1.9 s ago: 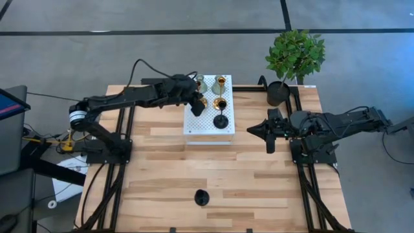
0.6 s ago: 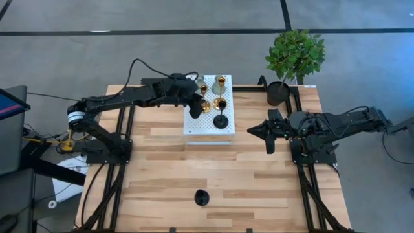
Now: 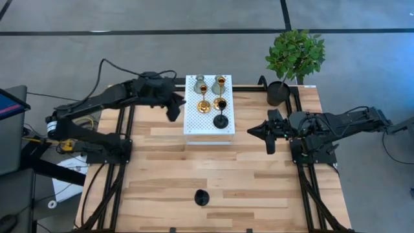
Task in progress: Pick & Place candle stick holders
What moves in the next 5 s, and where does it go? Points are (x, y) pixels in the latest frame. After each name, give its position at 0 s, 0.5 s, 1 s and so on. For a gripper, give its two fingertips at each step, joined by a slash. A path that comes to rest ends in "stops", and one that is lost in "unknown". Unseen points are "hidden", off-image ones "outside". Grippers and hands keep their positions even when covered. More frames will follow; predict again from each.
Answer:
black candlestick holder: (202, 197) (202, 197) (202, 197) (202, 197) (202, 197) (202, 197) (202, 197) (202, 197) (201, 196) (198, 187) (195, 150)
robot's left gripper: (184, 97)/(185, 101) (175, 138)/(175, 138) (181, 172)/(181, 172) (191, 185)/(190, 185) (197, 189)/(196, 190) (199, 188)/(195, 194) (199, 190)/(196, 197) (205, 196)/(202, 202) (207, 202)/(205, 207) (205, 197)/(205, 198) (193, 148)/(194, 148)
robot's right gripper: (247, 131)/(247, 131) (247, 132)/(247, 132) (247, 131)/(247, 131) (248, 135)/(248, 135) (249, 138)/(249, 138) stops

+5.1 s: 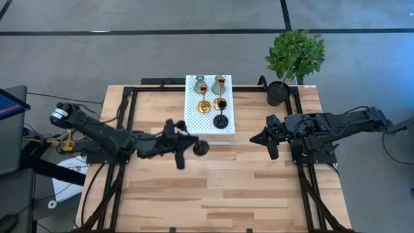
black candlestick holder: (194, 140) (201, 113) stops
robot's left gripper: (194, 139)/(194, 140) (202, 110)/(203, 110) (205, 108)/(205, 108) (205, 108)/(206, 108) (206, 108)/(208, 111) (203, 105)/(206, 110) (195, 109)/(200, 116) (190, 123)/(191, 130) (178, 135)/(178, 135) (167, 133)/(167, 133) (167, 131)/(167, 131)
robot's right gripper: (250, 140)/(250, 140) (250, 140)/(250, 140) (251, 141)/(251, 141) (251, 141)/(251, 141) (251, 141)/(251, 141) (251, 141)/(251, 141) (251, 141)/(251, 141) (251, 141)/(251, 141) (253, 138)/(253, 138) (262, 126)/(262, 126) (285, 113)/(285, 113)

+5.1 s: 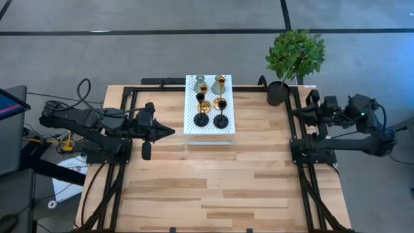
robot's left gripper: (167, 131)/(167, 131) (167, 130)/(167, 130) (167, 130)/(167, 130) (167, 130)/(167, 130) (167, 130)/(167, 130) (167, 129)/(167, 129) (160, 127)/(160, 127) (137, 121)/(137, 121) (127, 127)/(127, 127) (139, 141)/(139, 141) (147, 150)/(147, 150)
robot's right gripper: (289, 112)/(289, 112) (297, 108)/(297, 108) (288, 107)/(288, 107) (266, 122)/(266, 122) (260, 130)/(260, 130) stops

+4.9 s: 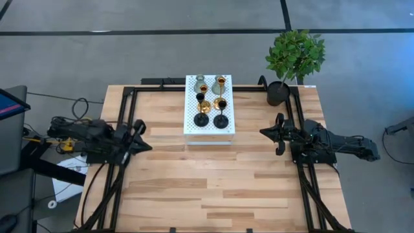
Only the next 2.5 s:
robot's left gripper: (147, 148)/(147, 148) (155, 157)/(155, 157) (161, 160)/(161, 160) stops

